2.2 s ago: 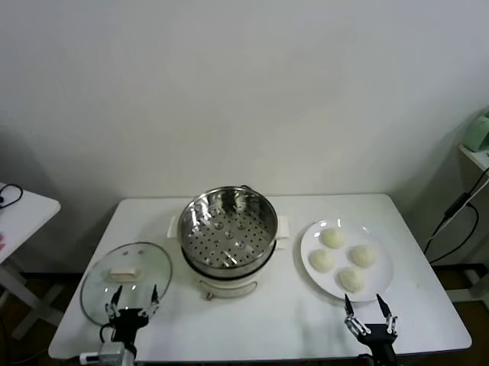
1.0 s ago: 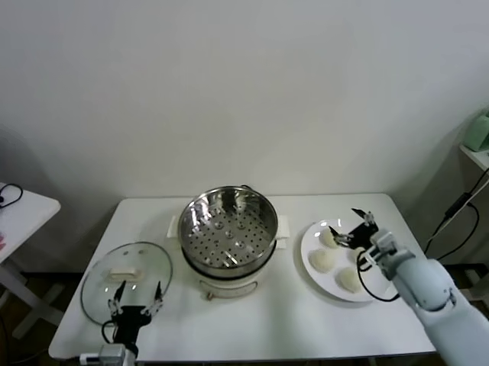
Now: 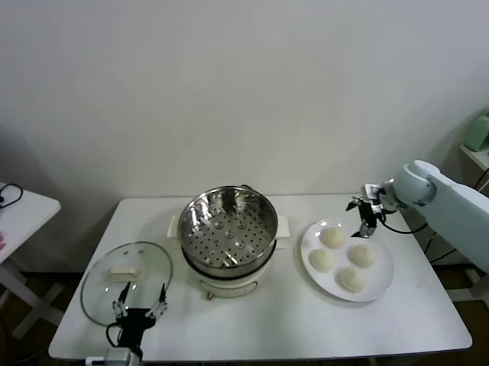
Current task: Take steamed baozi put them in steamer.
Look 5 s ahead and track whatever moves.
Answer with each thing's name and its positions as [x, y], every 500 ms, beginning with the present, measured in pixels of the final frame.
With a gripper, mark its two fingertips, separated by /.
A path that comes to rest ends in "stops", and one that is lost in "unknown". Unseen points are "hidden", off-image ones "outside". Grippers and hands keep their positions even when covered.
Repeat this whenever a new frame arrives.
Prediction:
white baozi: [332, 238] [332, 238] [332, 238] [332, 238] [332, 238] [331, 237] [321, 226] [304, 207] [286, 189] [261, 191] [239, 203]
robot's right gripper: [347, 215]/[352, 241] [344, 220]/[351, 245] [338, 225]/[343, 249] [335, 226]/[340, 249] [332, 226]/[337, 249] [332, 229]/[336, 247] [334, 221]/[339, 238] [326, 188]/[335, 207] [281, 173]/[298, 191] [238, 190]/[260, 201] [227, 205]/[248, 211]

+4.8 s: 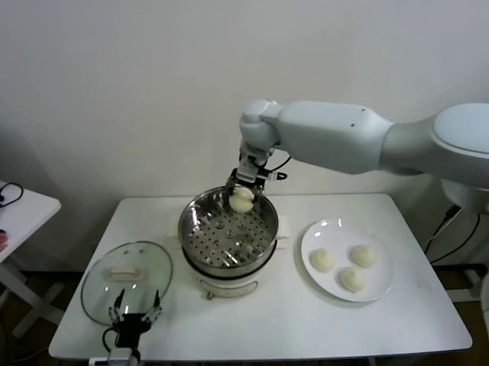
white baozi: [241, 201] [235, 208] [229, 211] stops
white baozi: [322, 260] [322, 260] [322, 260] [322, 260] [322, 260] [322, 260] [322, 260] [322, 260] [321, 260] [320, 256] [318, 234]
robot's right gripper: [229, 200]/[251, 208] [223, 207]/[243, 213] [218, 208]/[239, 214] [222, 201]/[248, 210] [268, 189]/[289, 210] [319, 217]/[330, 243] [325, 242]/[332, 269] [326, 248]/[333, 275] [323, 249]/[329, 275] [320, 252]/[325, 273] [325, 245]/[330, 264]

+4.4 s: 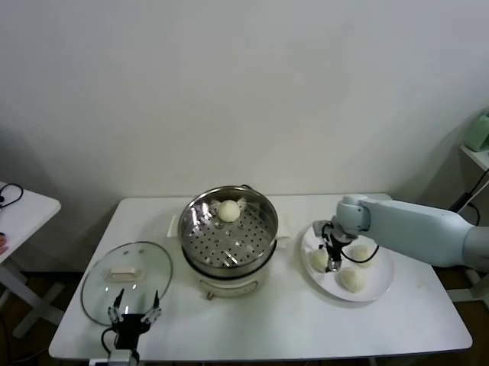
white baozi: [321, 260] [319, 238] [317, 216] [306, 200] [263, 207] [220, 214] [208, 222] [205, 230] stops
robot's right gripper: [320, 251]/[325, 274] [323, 249]/[328, 268] [329, 221]/[336, 241] [291, 183]/[299, 205] [236, 189]/[242, 211] [212, 209]/[216, 229] [204, 221]/[208, 241] [202, 225]/[207, 247] [212, 213]/[218, 241] [281, 213]/[288, 242] [332, 239]/[341, 267]

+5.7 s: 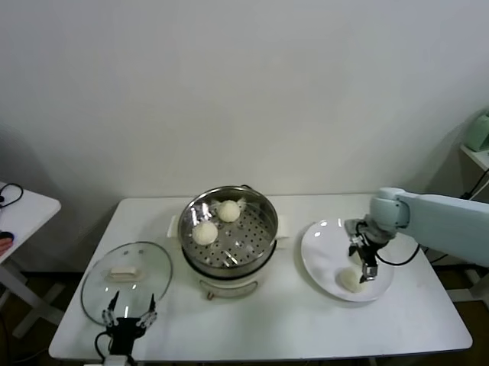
white baozi: [352, 279] [352, 279] [352, 279] [352, 275] [343, 250] [306, 222] [261, 229] [240, 240] [225, 253] stops
robot's right gripper: [350, 259]/[360, 286] [347, 265]/[356, 292] [348, 267]/[357, 293] [349, 267]/[357, 288] [339, 246]/[351, 266] [294, 210]/[312, 228] [248, 224]/[271, 233] [220, 240]/[242, 245] [217, 252]/[237, 256] [215, 254]/[237, 258] [212, 249]/[244, 256]

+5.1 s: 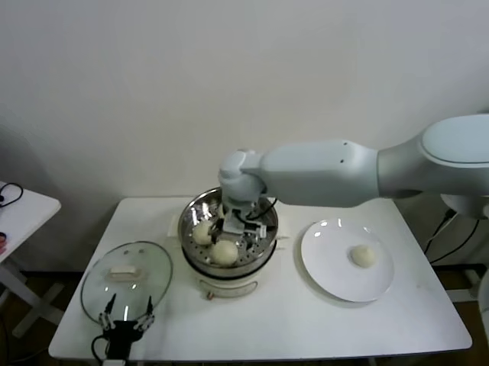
white baozi: [363, 255] [363, 255] [363, 255] [363, 255] [363, 255] [362, 255] [362, 250] [359, 233] [334, 194] [289, 197] [259, 210]
robot's right gripper: [216, 246]/[247, 253] [275, 210]/[301, 230] [335, 214]/[351, 240] [355, 231]/[368, 256] [362, 241]/[373, 266] [360, 244]/[370, 268] [360, 247]/[366, 264] [359, 229]/[365, 246] [332, 188]/[339, 207] [281, 185]/[287, 206] [257, 203]/[262, 223]

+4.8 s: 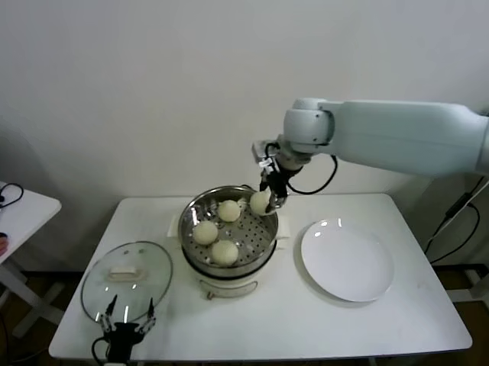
white baozi: [262, 203] [254, 220] [254, 230] stops
robot's left gripper: [115, 298]/[149, 300] [115, 299]/[149, 300] [114, 299]/[148, 301] [114, 299]/[148, 300] [115, 295]/[149, 297] [117, 291]/[151, 293] [120, 291]/[154, 292] [115, 289]/[150, 289] [102, 286]/[137, 286] [84, 279]/[117, 285] [96, 274]/[116, 286]
robot's right gripper: [261, 196]/[267, 216] [252, 213]/[258, 232] [252, 222]/[258, 242] [250, 217]/[259, 243] [262, 191]/[267, 220] [271, 168]/[262, 197] [300, 170]/[277, 193] [345, 220]/[316, 231] [362, 272]/[332, 275] [356, 294]/[326, 296] [352, 300]/[322, 300]

